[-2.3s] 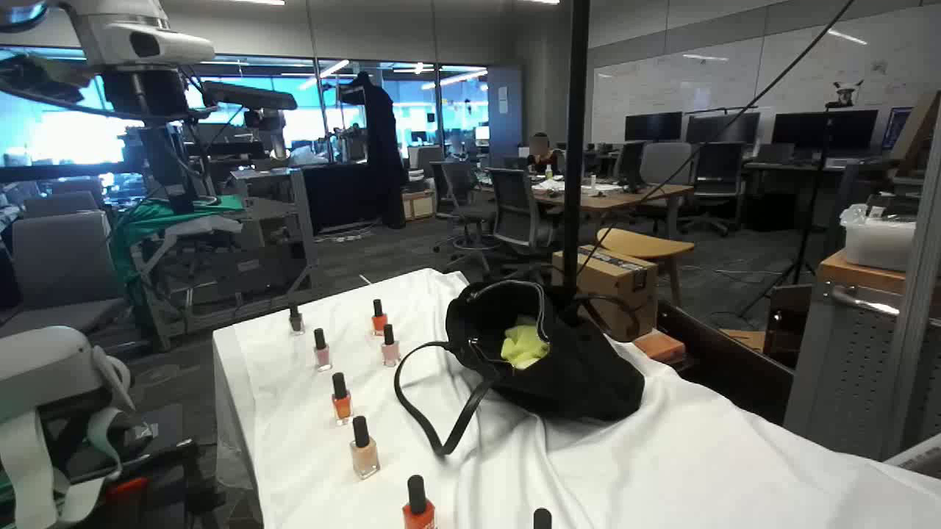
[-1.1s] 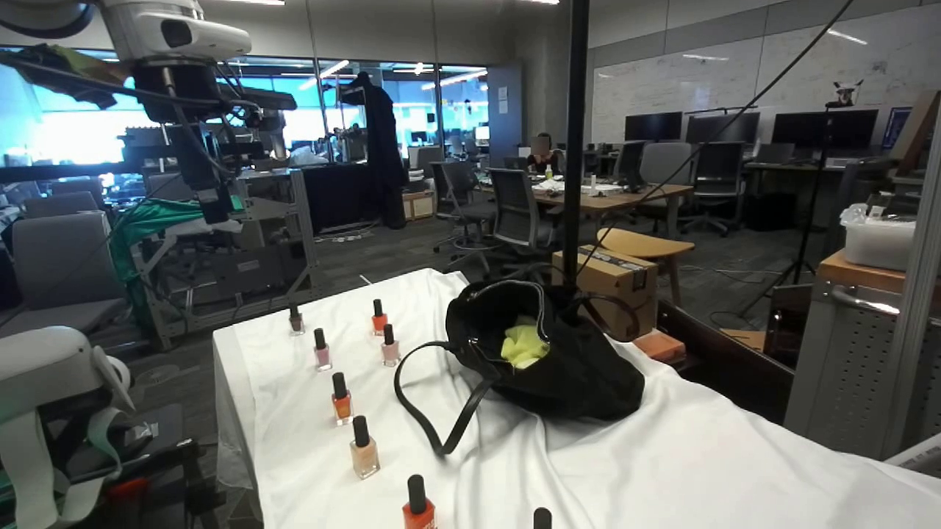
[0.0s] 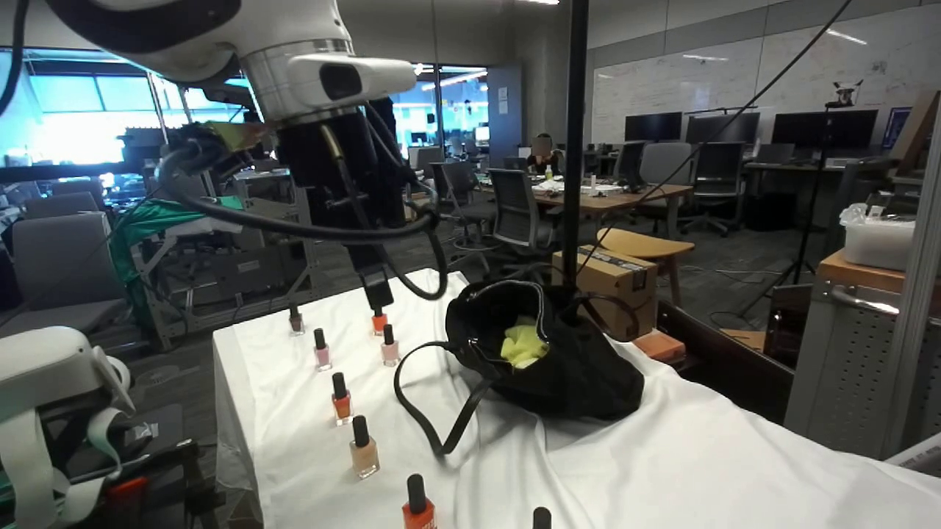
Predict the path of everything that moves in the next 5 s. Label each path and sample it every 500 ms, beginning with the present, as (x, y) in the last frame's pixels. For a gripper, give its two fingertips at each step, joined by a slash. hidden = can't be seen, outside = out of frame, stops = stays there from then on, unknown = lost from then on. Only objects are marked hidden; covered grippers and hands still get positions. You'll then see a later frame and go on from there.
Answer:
gripper: (385, 305)/(370, 277) (446, 366)/(428, 323) (469, 432)/(461, 369) (477, 482)/(485, 410) (490, 518)/(513, 442) outside/(535, 479) outside/(541, 499) outside/(538, 509) outside/(531, 516) outside/(529, 527) outside

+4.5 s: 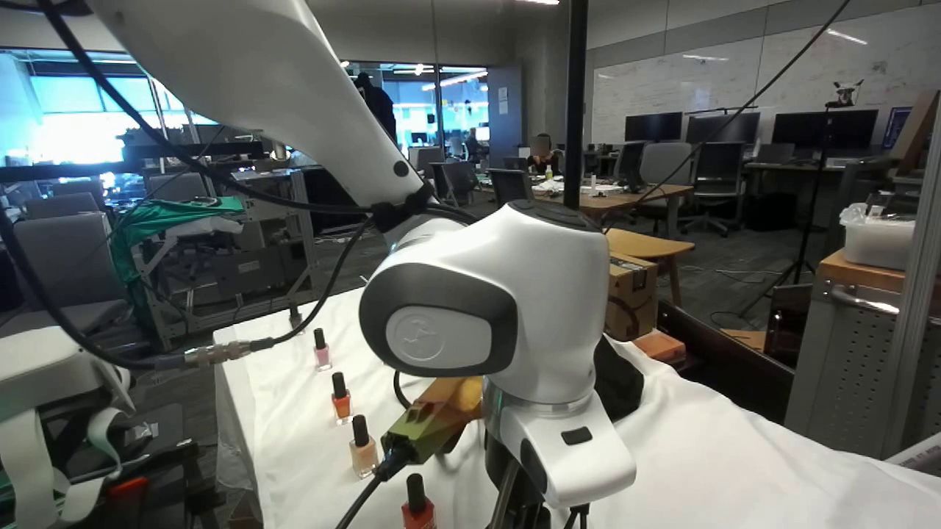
gripper: outside/(528, 527) outside/(531, 528) outside/(543, 514) outside/(546, 514) outside/(540, 525) outside/(543, 525) outside/(547, 527) outside outside outside (502, 471)/(500, 445)

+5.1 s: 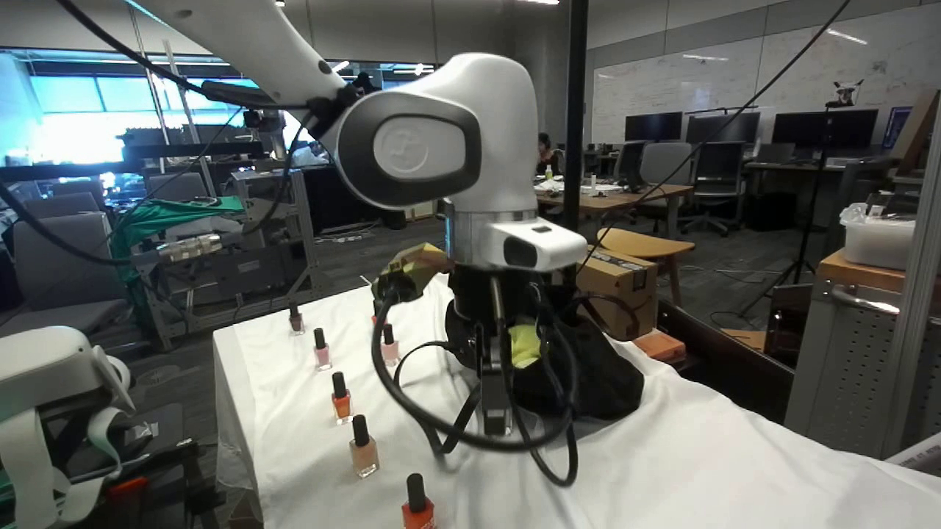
orange nail polish bottle: (498, 416) (476, 326) (476, 304) (494, 317) (504, 351) stops
gripper: (497, 438)/(493, 416) (477, 340)/(470, 331) (478, 318)/(471, 310) (494, 321)/(488, 313) (511, 326)/(503, 313) (515, 333)/(502, 312) (453, 331)/(443, 309) (388, 335)/(393, 305) (350, 380)/(375, 338) (318, 418)/(359, 369) (316, 444)/(365, 392)

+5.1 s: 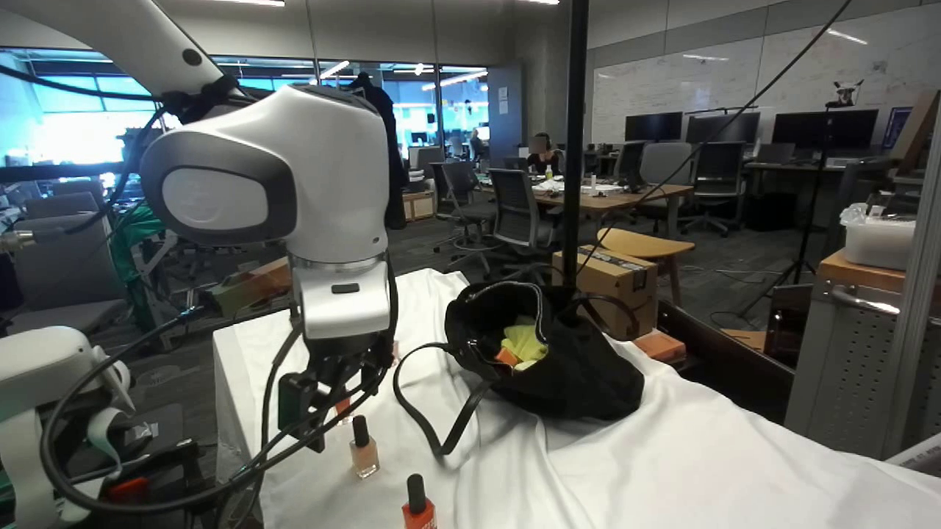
gripper: (318, 448)/(368, 396) (321, 482)/(379, 428) (322, 505)/(386, 453) (339, 523)/(404, 470) outside/(417, 487) outside/(424, 499) outside/(435, 484) outside/(442, 489) outside/(436, 495) outside/(432, 496) outside/(439, 495)

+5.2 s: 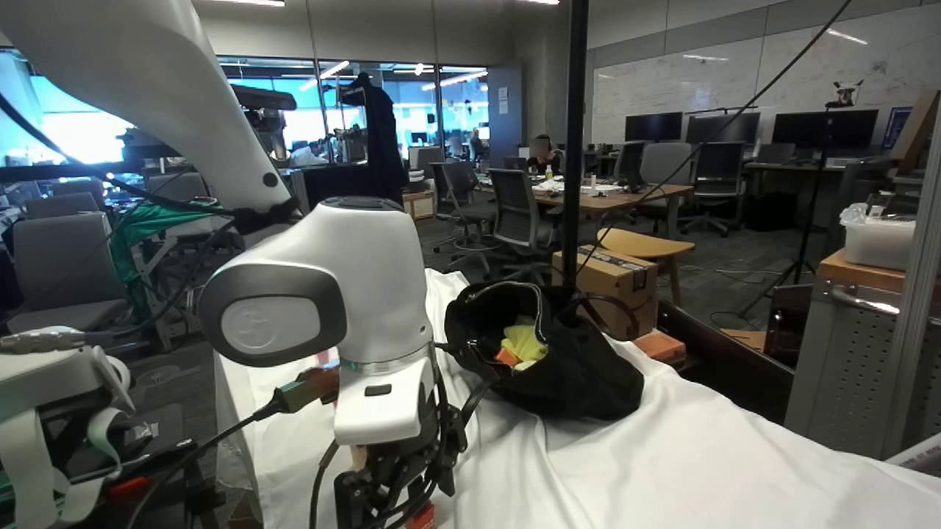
red nail polish bottle: (419, 510) (419, 510) (419, 510) (419, 510) (418, 511) (426, 477) (435, 436) (463, 337) (487, 314) (510, 320) (531, 330)
gripper: outside/(444, 495) outside/(447, 495) outside/(447, 500) outside/(443, 507) outside/(432, 525) outside/(426, 520) (429, 470)/(444, 449) (467, 355)/(472, 343) (493, 330)/(494, 321) (523, 340)/(521, 331) (546, 345)/(543, 337)

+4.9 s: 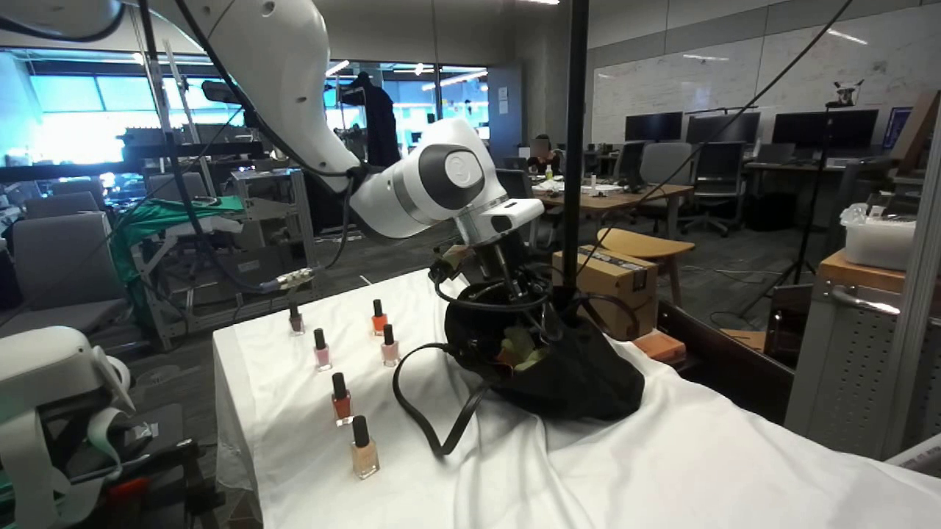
gripper: (544, 345)/(541, 336) (553, 347)/(547, 337) (541, 344)/(530, 327) (472, 345)/(464, 325) (398, 373)/(393, 349) (357, 418)/(350, 389) (348, 430)/(334, 400) (350, 443)/(333, 408) (355, 459)/(332, 422) (370, 461)/(343, 423) (379, 471)/(353, 432)

